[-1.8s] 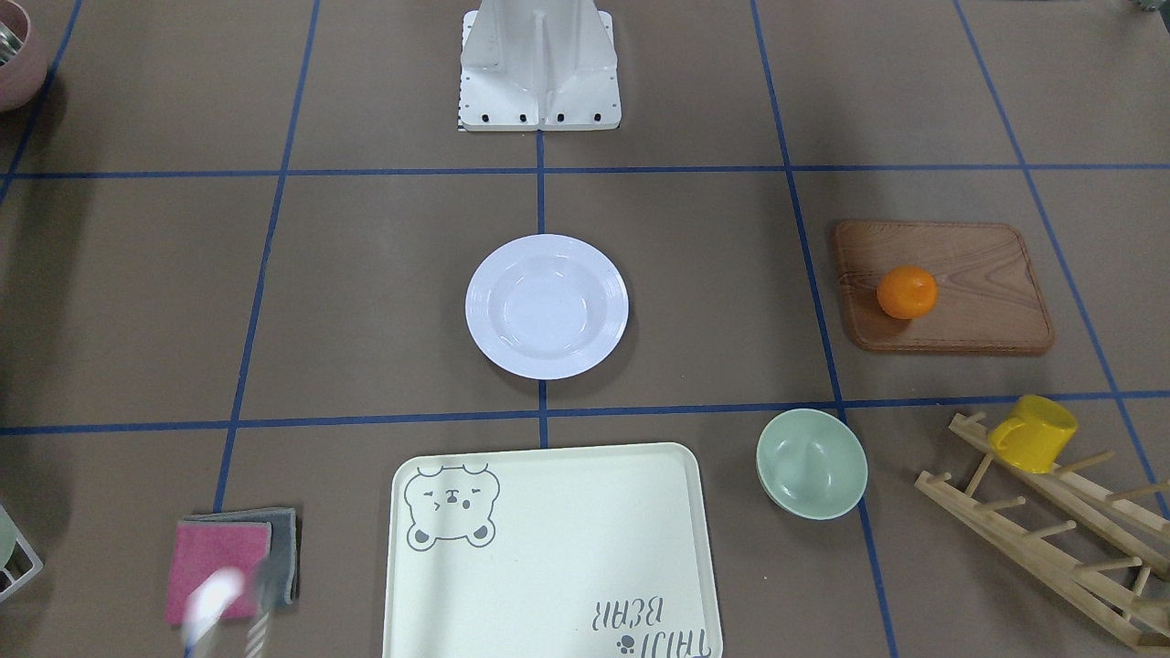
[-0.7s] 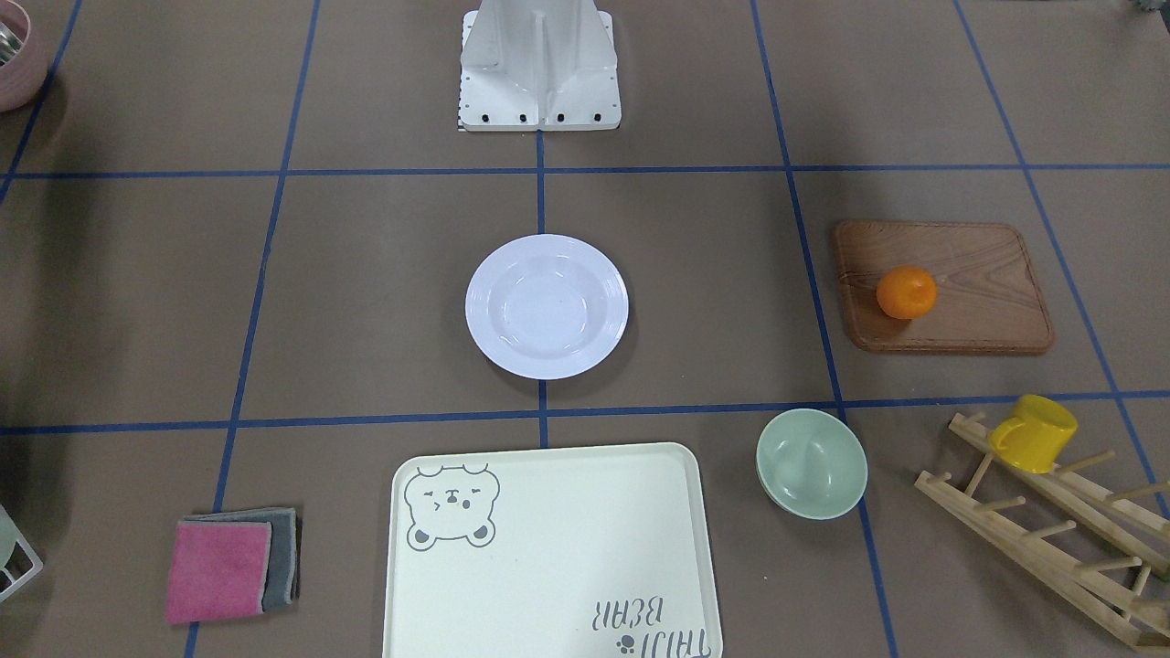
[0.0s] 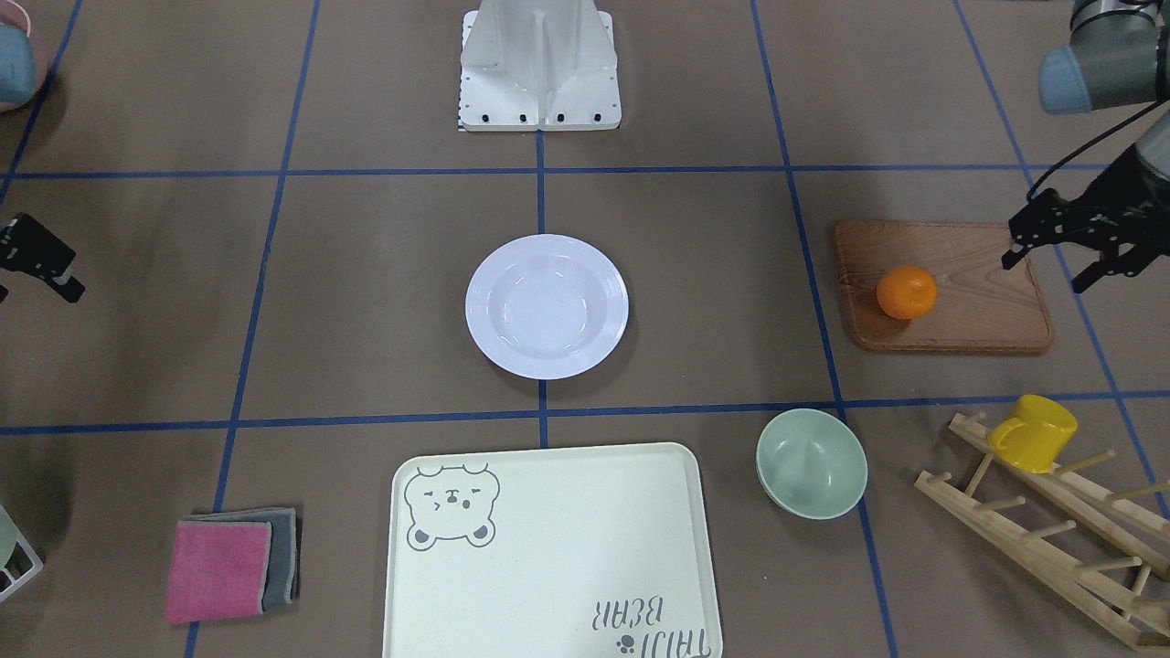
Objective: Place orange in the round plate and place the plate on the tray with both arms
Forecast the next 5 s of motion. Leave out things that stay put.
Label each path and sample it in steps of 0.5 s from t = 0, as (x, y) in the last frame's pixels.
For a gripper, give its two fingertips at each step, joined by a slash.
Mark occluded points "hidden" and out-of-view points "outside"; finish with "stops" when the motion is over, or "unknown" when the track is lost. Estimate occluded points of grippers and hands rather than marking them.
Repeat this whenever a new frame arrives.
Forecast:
orange: (907, 292) (906, 292) (905, 292) (842, 292) (712, 291) (582, 291) (568, 294) (558, 298) stops
robot's left gripper: (1072, 289)/(1005, 267) (953, 308)/(891, 292) (933, 311)/(872, 297) (903, 305)/(853, 292) (770, 301)/(716, 294) (610, 302)/(557, 303) (581, 307)/(518, 307) (730, 284)/(655, 273) (1092, 283)/(1002, 263) outside outside
robot's right gripper: (76, 298)/(6, 303) (92, 299)/(24, 303) (92, 300)/(24, 303) (95, 299)/(27, 304) (143, 304)/(79, 307) (250, 305)/(197, 305) (332, 283)/(287, 286) (416, 239)/(385, 243) (454, 215)/(437, 219) (475, 228)/(463, 228) (490, 250)/(478, 248)

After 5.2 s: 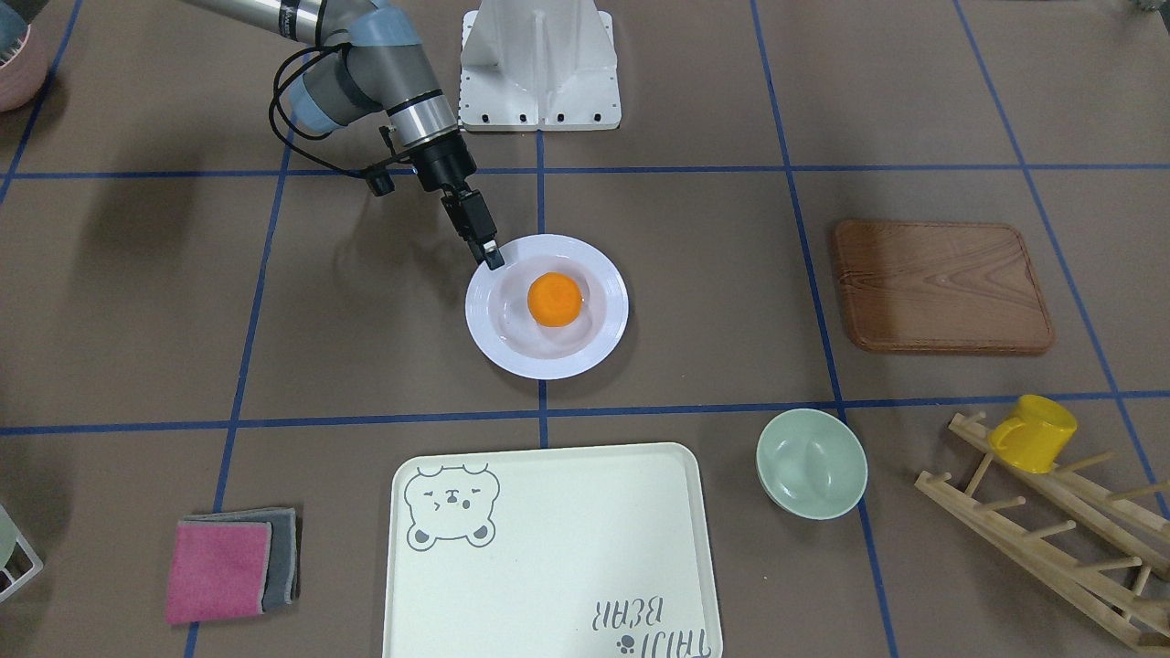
orange: (554, 300) (565, 301) (552, 386) (535, 481) (522, 569) (555, 571) (570, 564) (577, 552) stops
white round plate: (547, 305) (555, 313) (551, 380) (545, 455) (540, 525) (545, 555) stops
robot's right gripper: (497, 263)/(485, 260) (505, 293)/(496, 288) (504, 300)/(504, 299) (471, 346)/(472, 346) (486, 478)/(485, 477) (499, 497)/(493, 489) (453, 458)/(405, 439) (178, 470)/(101, 464) outside outside outside

